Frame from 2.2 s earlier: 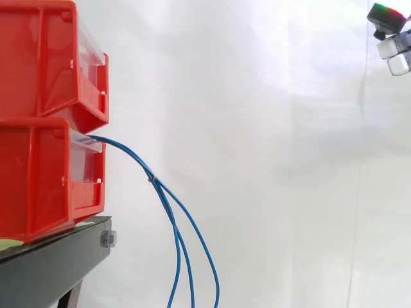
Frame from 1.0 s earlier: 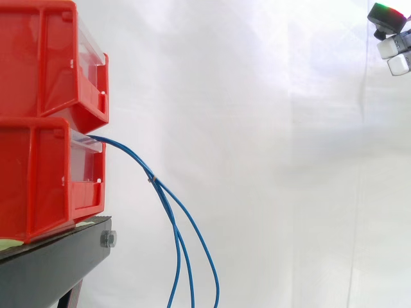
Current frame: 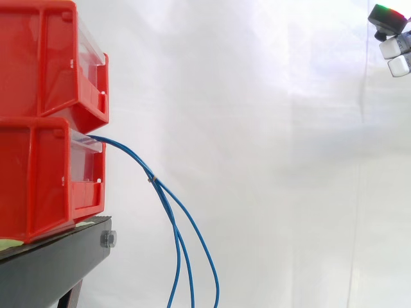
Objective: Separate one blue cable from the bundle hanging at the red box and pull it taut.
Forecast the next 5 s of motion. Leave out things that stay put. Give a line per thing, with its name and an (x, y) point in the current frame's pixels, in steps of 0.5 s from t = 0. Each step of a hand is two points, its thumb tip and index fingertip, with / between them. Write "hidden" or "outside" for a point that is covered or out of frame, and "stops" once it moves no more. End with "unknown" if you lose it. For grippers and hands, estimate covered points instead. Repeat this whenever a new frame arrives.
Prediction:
blue cable: (172, 209) (172, 209) (172, 209) (172, 209) (172, 209) (172, 209) (172, 209) (172, 209) (171, 208) (176, 203) (183, 199)
blue cable: (168, 207) (168, 207) (168, 207) (168, 207) (168, 207) (168, 207) (168, 207) (168, 207) (168, 206) (175, 202) (181, 198)
blue cable with tape tag: (179, 203) (179, 203) (179, 203) (179, 203) (179, 203) (179, 203) (179, 203) (179, 203) (180, 202) (189, 198) (196, 194)
five-fingered robot hand: (410, 0)/(381, 10) (410, 0)/(372, 30) (394, 16)/(343, 67) (352, 58)/(285, 130) (331, 79)/(263, 151) (286, 113)/(220, 184) (241, 147)/(177, 216) (196, 181)/(134, 248) (197, 164)/(122, 235) (195, 144)/(118, 217) (189, 141)/(124, 210)

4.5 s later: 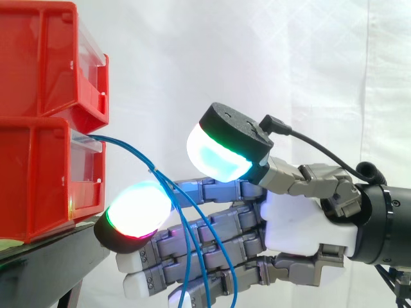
blue cable: (176, 203) (183, 199) (190, 195) (197, 192) (203, 190) (199, 192) (177, 200) (174, 201) (182, 196) (184, 195) (178, 199)
blue cable: (175, 202) (181, 198) (188, 195) (192, 194) (196, 194) (192, 195) (175, 203) (172, 203) (179, 198) (180, 198) (176, 201)
blue cable with tape tag: (189, 198) (196, 194) (204, 191) (205, 189) (205, 187) (201, 189) (179, 203) (179, 203) (189, 198) (189, 197) (180, 203)
five-fingered robot hand: (195, 144)/(118, 217) (189, 141)/(124, 210) (183, 137)/(130, 203) (185, 138)/(140, 201) (189, 139)/(151, 200) (182, 150)/(151, 206) (182, 189)/(146, 241) (179, 164)/(143, 243) (164, 135)/(128, 195) (157, 148)/(126, 189) (173, 188)/(139, 217)

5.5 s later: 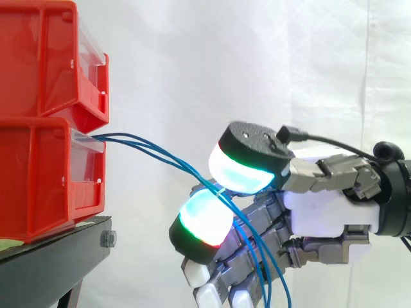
blue cable: (209, 187) (211, 183) (210, 181) (211, 181) (211, 180) (210, 181) (206, 183) (201, 187) (200, 191) (210, 193) (235, 180)
blue cable: (205, 186) (209, 184) (208, 182) (208, 181) (196, 187) (175, 198) (165, 203) (164, 204) stops
blue cable with tape tag: (216, 191) (215, 186) (205, 189) (181, 199) (165, 204) (160, 205) (157, 206) stops
five-fingered robot hand: (216, 165)/(191, 222) (212, 164)/(187, 210) (215, 190)/(180, 205) (212, 172)/(177, 204) (210, 159)/(178, 204) (214, 176)/(177, 205) (213, 169)/(174, 207) (209, 146)/(168, 212) (206, 133)/(164, 214) (207, 133)/(166, 217) (216, 113)/(178, 201)

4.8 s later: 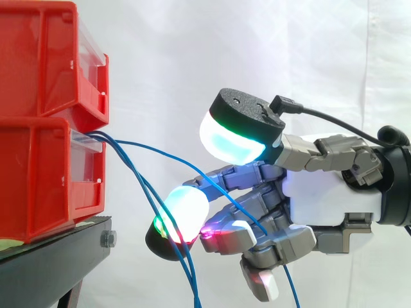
blue cable: (221, 191) (256, 164) (258, 166) (247, 172) (249, 176) (249, 185) (253, 180) (252, 183) (248, 187) stops
five-fingered robot hand: (207, 133)/(168, 221) (229, 84)/(195, 173) (234, 105)/(206, 185) (242, 122)/(207, 196) (247, 123)/(209, 193) (248, 133)/(209, 200) (254, 144)/(204, 196) (249, 141)/(196, 205) (255, 159)/(195, 209) (255, 159)/(197, 206) (251, 144)/(205, 208)

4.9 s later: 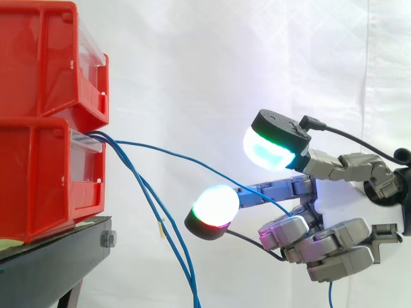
blue cable: (247, 189) (256, 177) (269, 159) (272, 154) (272, 156) (271, 161) (270, 165) (264, 173) (262, 175) (264, 174) (265, 171)
five-fingered robot hand: (250, 146)/(203, 211) (253, 138)/(212, 194) (252, 131)/(221, 172) (247, 132)/(224, 169) (246, 136)/(224, 170) (249, 132)/(230, 177) (251, 126)/(236, 184) (249, 127)/(232, 198) (247, 125)/(229, 199) (247, 129)/(231, 195) (245, 145)/(230, 187)

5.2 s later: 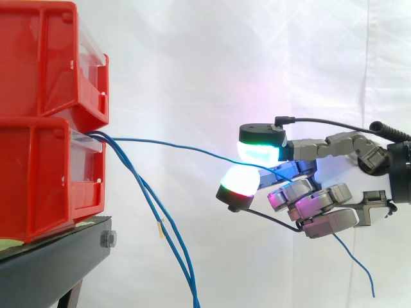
blue cable: (265, 168) (270, 168) (266, 167) (265, 172) (266, 172) (266, 169) (266, 169) (266, 170) (266, 168) (264, 170) (260, 179)
five-fingered robot hand: (243, 153)/(229, 182) (244, 143)/(228, 187) (244, 136)/(226, 189) (242, 145)/(228, 190) (242, 152)/(227, 188) (240, 148)/(224, 182) (241, 148)/(225, 183) (241, 149)/(227, 185) (241, 146)/(226, 181) (242, 151)/(228, 186) (247, 164)/(233, 201)

